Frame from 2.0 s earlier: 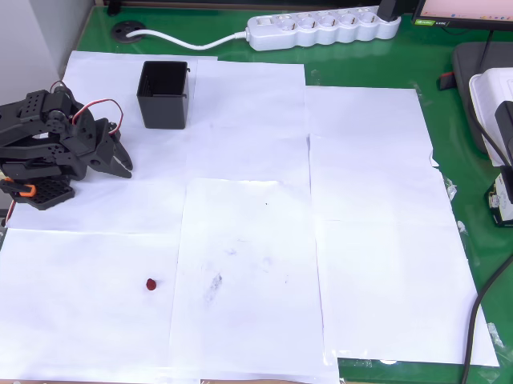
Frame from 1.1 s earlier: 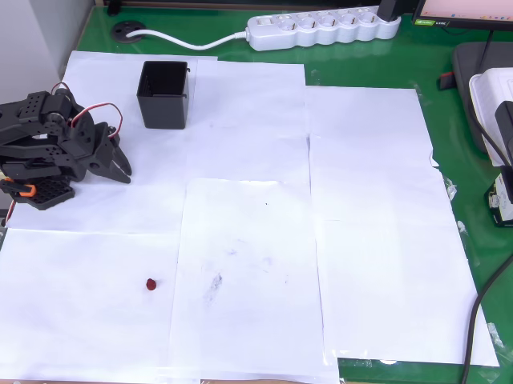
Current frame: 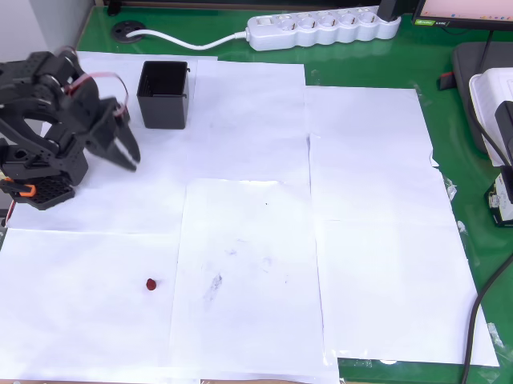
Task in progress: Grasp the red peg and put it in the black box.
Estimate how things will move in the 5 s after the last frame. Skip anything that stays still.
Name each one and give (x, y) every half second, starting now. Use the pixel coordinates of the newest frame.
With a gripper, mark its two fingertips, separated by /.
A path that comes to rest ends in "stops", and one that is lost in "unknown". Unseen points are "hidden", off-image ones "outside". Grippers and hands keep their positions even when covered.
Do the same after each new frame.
black robot gripper: (135, 170)/(138, 162) (116, 198)/(123, 190) (130, 222)/(138, 214) (144, 245)/(152, 237) (154, 265)/(162, 257) (145, 269)/(153, 262) (144, 263)/(153, 255) (136, 270)/(144, 262) (136, 271)/(143, 264) (135, 278)/(141, 271) (135, 278)/(146, 269)

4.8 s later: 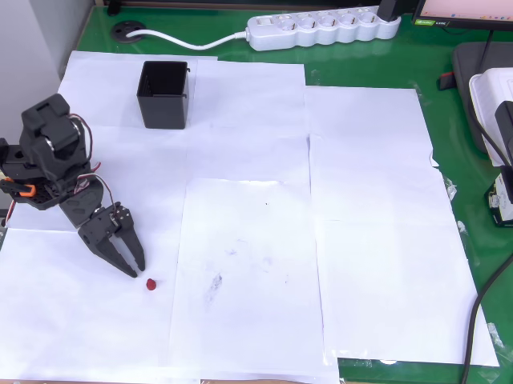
black robot gripper: (136, 277)/(143, 270) (134, 280)/(150, 268) (140, 286)/(164, 268) (140, 291)/(163, 275) (140, 296)/(161, 282) (140, 302)/(159, 289) (143, 302)/(155, 293) (145, 301)/(154, 293) (161, 300)/(168, 292) (167, 298)/(179, 285) (162, 295)/(183, 275)

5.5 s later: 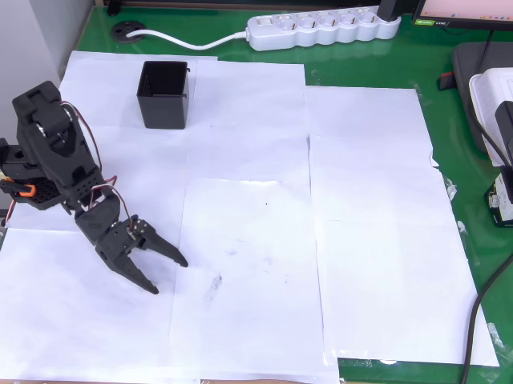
red peg: hidden (147, 285) (147, 285) (147, 285) (147, 285) (147, 285) (143, 289) (142, 288) (174, 271) (236, 246) (249, 137)
black robot gripper: (157, 293)/(187, 266) (136, 275)/(165, 249) (130, 280)/(160, 255) (130, 292)/(159, 270) (130, 301)/(159, 282) (130, 300)/(157, 282) (136, 294)/(148, 286) (137, 294)/(147, 286) (169, 278)/(178, 267) (233, 254)/(240, 241) (248, 144)/(251, 133)

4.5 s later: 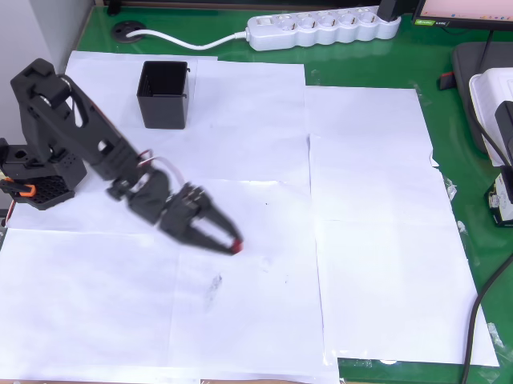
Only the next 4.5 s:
red peg: (236, 246) (249, 137) (224, 56) (176, 55) (165, 70) hidden hidden hidden hidden hidden
black robot gripper: (233, 254)/(240, 241) (248, 144)/(251, 133) (223, 63)/(224, 53) (174, 62)/(175, 52) (163, 78)/(163, 67) (161, 83)/(161, 68) (168, 85)/(168, 71) (152, 136)/(152, 127) (127, 190)/(129, 183) (128, 192)/(130, 184)

